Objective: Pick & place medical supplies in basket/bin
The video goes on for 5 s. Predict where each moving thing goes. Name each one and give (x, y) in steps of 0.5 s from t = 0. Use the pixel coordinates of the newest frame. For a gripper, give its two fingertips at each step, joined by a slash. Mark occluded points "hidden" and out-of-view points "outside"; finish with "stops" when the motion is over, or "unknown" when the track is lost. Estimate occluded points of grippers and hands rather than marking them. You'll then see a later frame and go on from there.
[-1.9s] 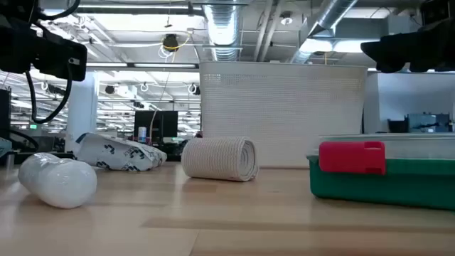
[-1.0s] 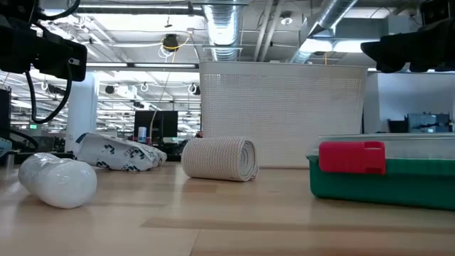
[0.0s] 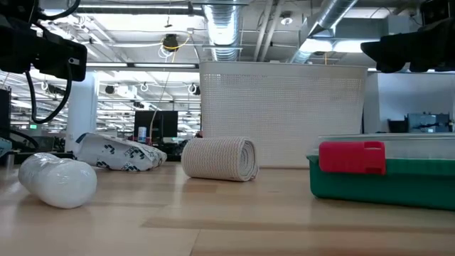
robot's left gripper: (69, 54)/(45, 47) (69, 54)/(45, 47) (69, 54)/(45, 47) (69, 48)/(45, 39) (75, 22)/(53, 9) (90, 36)/(69, 23) (94, 56)/(73, 46) (110, 69)/(96, 61) (126, 74)/(119, 71) (146, 43)/(144, 42) (148, 72)/(145, 71)
robot's right gripper: (380, 41)/(361, 47) (380, 41)/(361, 47) (380, 41)/(361, 47) (380, 41)/(361, 47) (380, 41)/(361, 47) (380, 41)/(361, 47) (379, 44)/(362, 44) (379, 44)/(362, 44) (379, 39)/(363, 38) (378, 35)/(364, 31) (384, 50)/(365, 47)

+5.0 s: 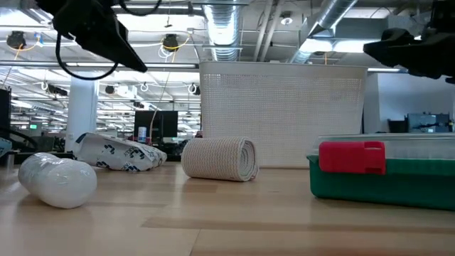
white packet with dark printed crosses: (119, 152) (119, 152) (119, 152) (117, 152) (118, 152) (122, 153) (126, 153) (130, 150) (142, 134) (144, 65) (213, 0)
robot's left gripper: (148, 72)/(145, 71) (144, 109)/(140, 110) (123, 121)/(116, 125) (121, 120)/(111, 127) (116, 147)/(105, 160) (130, 131)/(121, 141) (116, 150)/(108, 160) (117, 157)/(112, 164) (135, 121)/(135, 121) (145, 32)/(145, 32) outside
robot's right gripper: (384, 50)/(365, 47) outside outside (340, 4)/(330, 21) (320, 10)/(312, 24) (316, 6)/(309, 19) stops

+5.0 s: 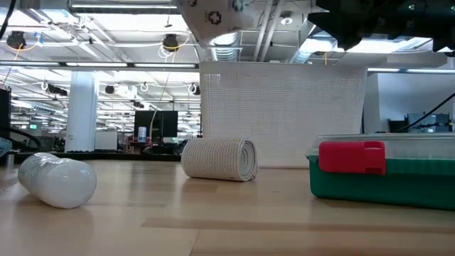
white packet with dark printed crosses: (213, 0) (238, 30) hidden hidden hidden hidden hidden hidden hidden hidden hidden
robot's left gripper: outside (232, 3)/(232, 3) (229, 65)/(229, 65) (234, 102)/(234, 103) (234, 99)/(236, 105) (244, 47)/(246, 54) (247, 3)/outside (211, 124)/(195, 129) (208, 67)/(198, 67) (177, 52)/(162, 51) (131, 63)/(110, 48)
robot's right gripper: (317, 3)/(309, 17) (316, 10)/(308, 27) (319, 25)/(310, 45) (314, 37)/(306, 55) (314, 37)/(306, 55) (314, 36)/(306, 54) (314, 37)/(306, 55) (311, 45)/(306, 63) stops

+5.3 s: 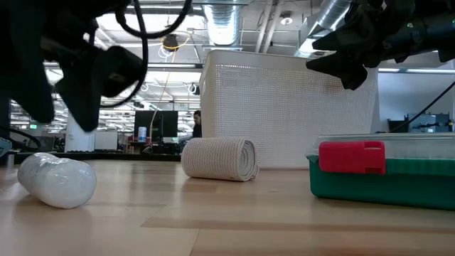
plastic-wrapped white gauze roll: (58, 181) (48, 178) (122, 75) (242, 40) hidden hidden hidden hidden hidden hidden hidden
robot's left gripper: (90, 129)/(52, 123) (69, 182)/(20, 186) (138, 97)/(132, 96) outside (254, 83)/(257, 83) (264, 101)/(269, 103) (264, 17)/(270, 17) outside outside outside outside
robot's right gripper: (313, 46)/(307, 64) (313, 48)/(308, 65) (313, 47)/(308, 64) (313, 47)/(308, 65) (312, 52)/(307, 68) (309, 58)/(305, 74) (312, 51)/(307, 68) (333, 50)/(332, 63) (397, 107)/(399, 114) (419, 160)/(422, 160) (415, 132)/(424, 132)

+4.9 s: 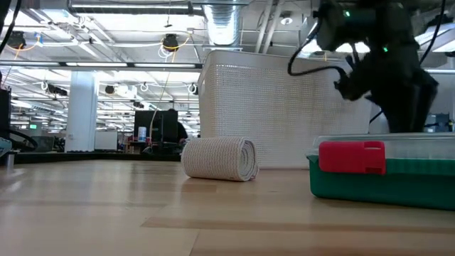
black fabric roll: hidden hidden hidden hidden (375, 114) (306, 3) hidden hidden hidden hidden hidden
robot's right gripper: (409, 139)/(418, 140) (393, 143)/(412, 140) (416, 167)/(441, 161) (427, 176)/(442, 172) (350, 118)/(357, 120) (294, 10)/(300, 11) (311, 84)/(320, 82) (305, 101)/(316, 100) (285, 25)/(292, 34) (253, 56)/(256, 67) (222, 138)/(235, 139)

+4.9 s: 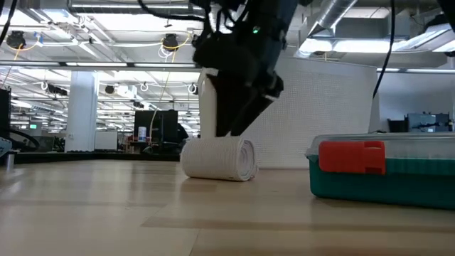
beige elastic bandage roll: (218, 159) (212, 159) (213, 127) (214, 102) hidden hidden hidden hidden hidden hidden hidden
robot's right gripper: (223, 134)/(236, 135) (211, 134)/(224, 143) (211, 151)/(221, 156) (237, 53)/(239, 58) (299, 1)/(302, 3) (306, 82)/(311, 80) (302, 110)/(309, 106) (282, 55)/(291, 56) outside outside outside

